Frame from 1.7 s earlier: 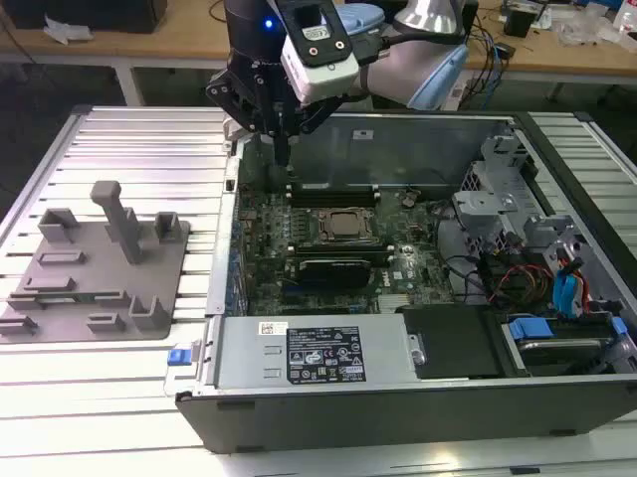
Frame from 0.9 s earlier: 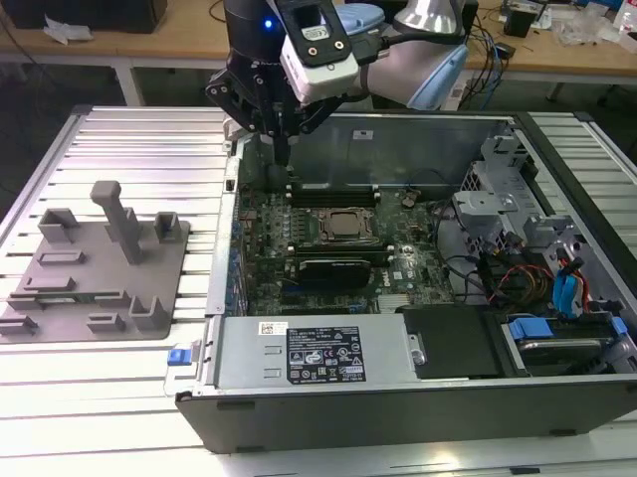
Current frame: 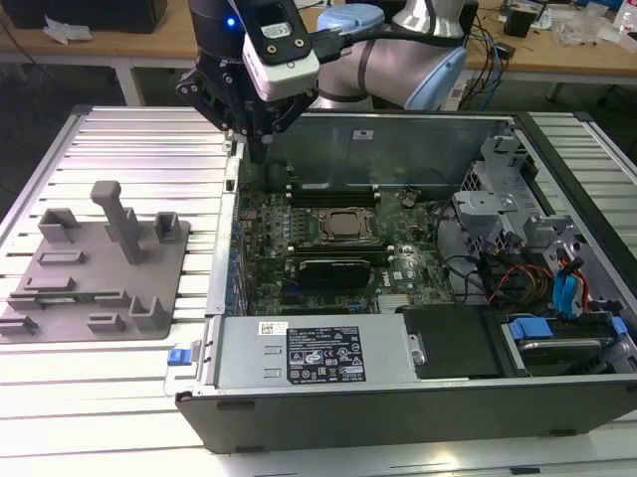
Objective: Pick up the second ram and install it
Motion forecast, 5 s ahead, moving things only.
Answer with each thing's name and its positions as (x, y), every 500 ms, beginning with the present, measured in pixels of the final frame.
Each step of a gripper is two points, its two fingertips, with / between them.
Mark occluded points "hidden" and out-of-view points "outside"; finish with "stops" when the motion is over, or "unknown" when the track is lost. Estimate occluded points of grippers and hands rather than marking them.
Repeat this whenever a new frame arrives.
gripper: (257, 178)/(257, 178) (243, 177)/(243, 177) (232, 177)/(232, 177) (217, 177)/(217, 177) (204, 177)/(204, 177) (187, 177)/(187, 177) (172, 178)/(172, 178) (160, 178)/(160, 178) (148, 178)/(148, 178) (139, 178)/(139, 178) (122, 179)/(122, 179)

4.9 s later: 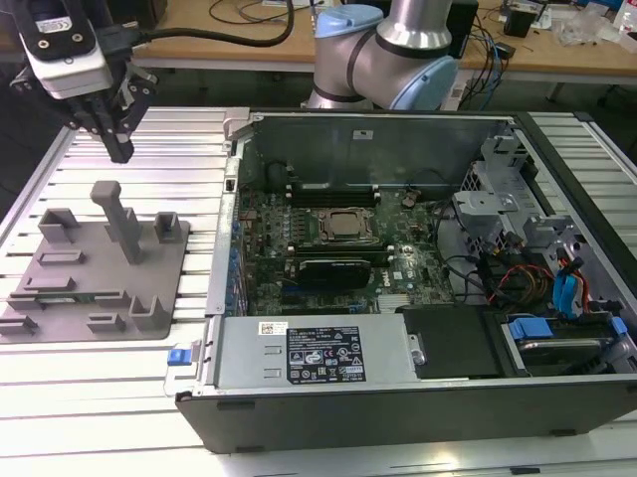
gripper: (125, 179)/(125, 179) (112, 181)/(112, 181) (98, 184)/(98, 184) (88, 186)/(88, 186) (72, 191)/(72, 191) (65, 200)/(65, 200) (61, 204)/(61, 204) (55, 208)/(55, 208) (48, 215)/(48, 215) (38, 225)/(38, 225) (31, 241)/(31, 241)

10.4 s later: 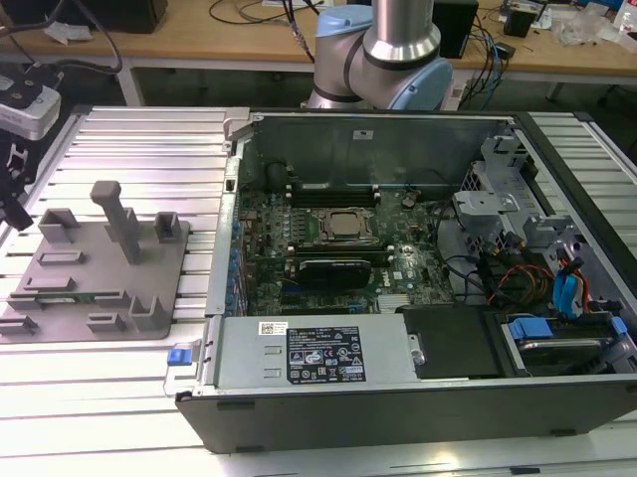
gripper: (27, 245)/(27, 245) (27, 246)/(27, 246) (28, 248)/(28, 248) (29, 249)/(29, 249) (30, 250)/(30, 250) (34, 259)/(34, 259) (36, 265)/(36, 265) (38, 270)/(38, 270) (40, 273)/(40, 273) (42, 277)/(42, 277) (42, 282)/(42, 282)

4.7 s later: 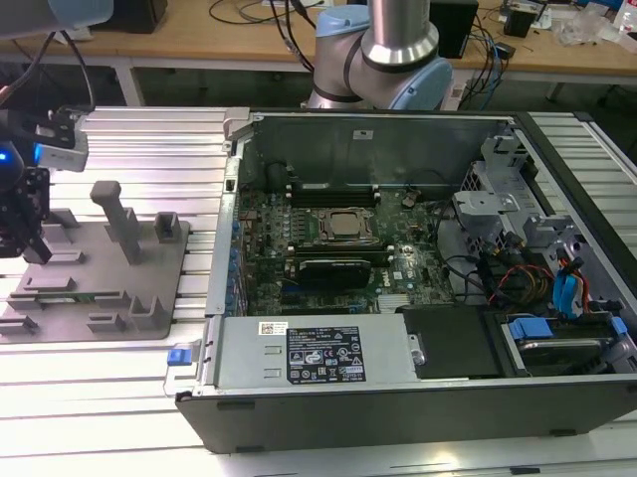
gripper: (43, 279)/(43, 279) (42, 283)/(42, 283) (43, 289)/(43, 289) (47, 294)/(47, 294) (47, 294)/(47, 294) (51, 287)/(44, 303) (53, 290)/(47, 307) (55, 295)/(50, 311) (57, 301)/(53, 317) stops

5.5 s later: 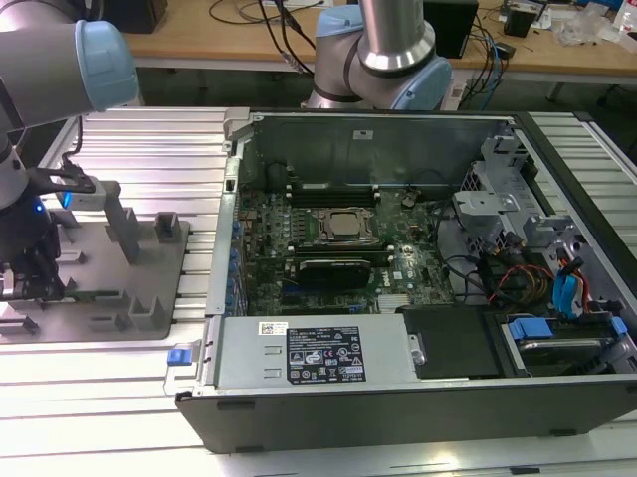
green RAM stick: (68, 297) (66, 296) (66, 295) (65, 295) (65, 295) (65, 295) (64, 294) (58, 285) (50, 273) (40, 261) (33, 251)
gripper: (56, 310)/(55, 316) (55, 311)/(55, 313) (55, 312)/(55, 312) (56, 312)/(56, 312) (54, 310)/(54, 310) (54, 310)/(54, 310) (54, 310)/(54, 310) (45, 299)/(45, 299) (37, 289)/(37, 289) (27, 277)/(27, 277) (18, 266)/(18, 266)

